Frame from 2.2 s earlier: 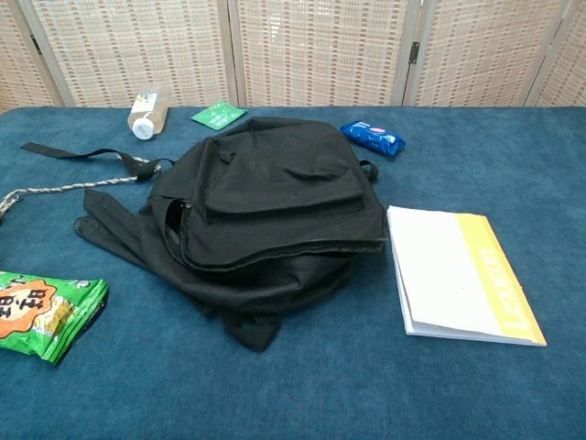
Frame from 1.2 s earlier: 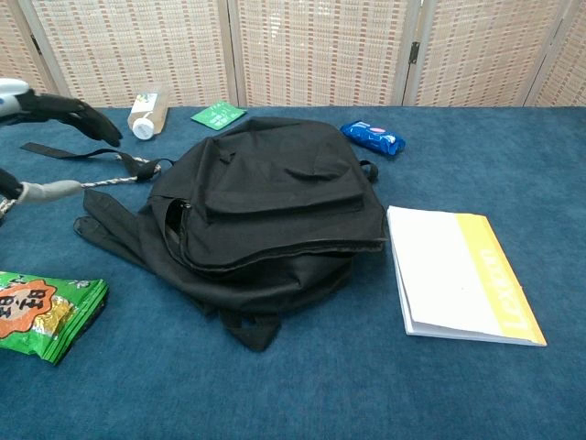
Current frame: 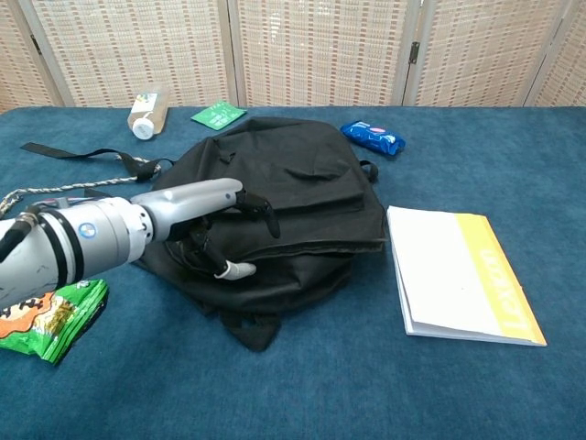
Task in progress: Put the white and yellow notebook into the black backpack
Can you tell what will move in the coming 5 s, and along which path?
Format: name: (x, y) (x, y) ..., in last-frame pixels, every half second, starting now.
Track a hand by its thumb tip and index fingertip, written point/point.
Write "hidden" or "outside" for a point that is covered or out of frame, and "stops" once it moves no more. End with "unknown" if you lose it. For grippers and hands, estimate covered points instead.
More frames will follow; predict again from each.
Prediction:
black backpack: (258, 218) (258, 218) (257, 218) (256, 218) (256, 218) (256, 218) (256, 218) (256, 218) (256, 218) (247, 218) (242, 217)
white and yellow notebook: (460, 275) (460, 275) (460, 275) (460, 275) (460, 275) (460, 275) (458, 275) (452, 273) (433, 264) (392, 252) (375, 253)
left robot hand: (255, 269)/(277, 236) (242, 237)/(252, 218) (231, 188)/(230, 170) (208, 167)/(210, 152) (204, 173)/(206, 160) (205, 178)/(206, 165) (204, 179)/(205, 167) (202, 181)/(203, 169) (200, 181)/(202, 168) (199, 175)/(201, 163) (197, 172)/(199, 160)
right robot hand: outside outside outside (584, 261)/(526, 184) (552, 291)/(480, 222) (532, 299)/(461, 232) (523, 296)/(452, 230) (516, 294)/(445, 228) (495, 279)/(440, 217) (448, 257)/(406, 197) (430, 268)/(375, 220)

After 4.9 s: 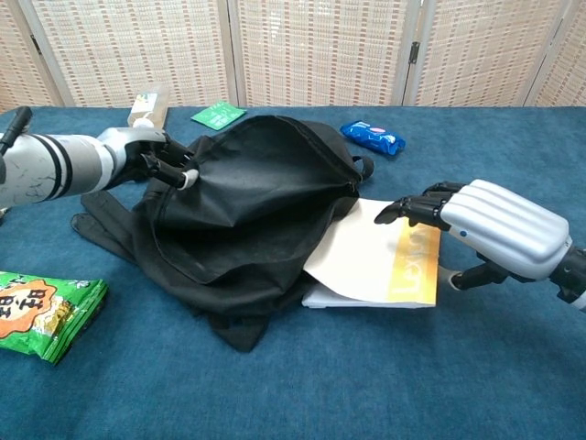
black backpack: (243, 217) (242, 217) (242, 217) (242, 215) (245, 212) (247, 208) (247, 204) (244, 195) stops
white and yellow notebook: (375, 254) (374, 250) (371, 249) (374, 248) (410, 214) (362, 193) (249, 195) (250, 240) (267, 241) (259, 219) (248, 212)
left robot hand: (197, 172)/(199, 160) (196, 170)/(198, 159) (196, 170)/(198, 159) (196, 164)/(199, 153) (199, 143)/(203, 132) (201, 127)/(205, 117) (201, 117)/(205, 108) (195, 102)/(198, 93) (191, 97)/(195, 88) stops
right robot hand: (430, 269)/(375, 221) (429, 262)/(385, 226) (425, 257)/(402, 243) (428, 251)/(409, 240) (464, 202)/(446, 181) (415, 165)/(401, 140) (302, 153)/(293, 130) (305, 221)/(286, 204) (324, 239)/(306, 225) (310, 219)/(293, 206) (291, 215)/(277, 203)

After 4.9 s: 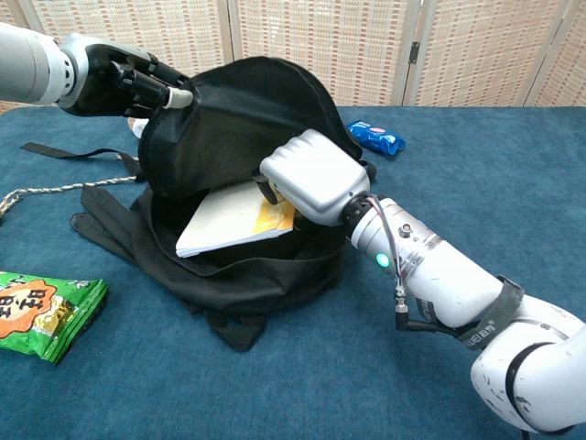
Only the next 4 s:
black backpack: (244, 192) (244, 193) (244, 194) (244, 196) (245, 203) (249, 217) stops
left robot hand: (191, 97)/(195, 88) (190, 98)/(195, 89) (190, 104)/(195, 93) (190, 108)/(194, 96) (192, 121)/(199, 107) (195, 140)/(204, 119) (152, 135)/(164, 106) (86, 127)/(101, 94) outside
right robot hand: (288, 216)/(275, 203) (300, 212)/(288, 199) (302, 216)/(275, 186) (303, 227)/(256, 153) (357, 241)/(293, 149) (480, 228)/(411, 123) (565, 200)/(511, 81) (584, 202)/(557, 93) outside

